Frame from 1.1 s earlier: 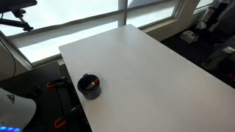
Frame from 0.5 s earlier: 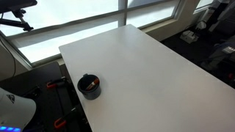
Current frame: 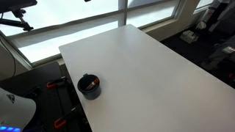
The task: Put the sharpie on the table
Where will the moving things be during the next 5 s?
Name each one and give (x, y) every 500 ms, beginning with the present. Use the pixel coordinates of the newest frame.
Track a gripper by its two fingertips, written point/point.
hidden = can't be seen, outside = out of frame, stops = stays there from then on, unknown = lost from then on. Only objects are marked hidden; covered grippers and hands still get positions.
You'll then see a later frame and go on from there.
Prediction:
gripper: (88, 0)/outside (96, 37)/(87, 25) (97, 43)/(89, 31) (96, 46)/(88, 34) (91, 54)/(84, 42) (87, 64)/(82, 51) (92, 69)/(89, 55) (100, 76)/(97, 62) (101, 80)/(98, 66) (100, 81)/(97, 67) (99, 82)/(96, 68)

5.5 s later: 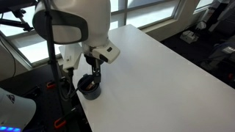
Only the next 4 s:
red and white marker: (92, 84) (92, 84) (92, 84) (91, 84) (87, 85) (83, 91) (87, 100) (97, 108) (107, 116)
gripper: (97, 82)/(95, 70) (97, 83)/(96, 75) (97, 82)/(97, 79) (96, 82)/(95, 79) (91, 81)/(91, 77) (88, 80)/(89, 75) (89, 99)/(90, 94) (107, 111)/(106, 106) (113, 111)/(112, 107)

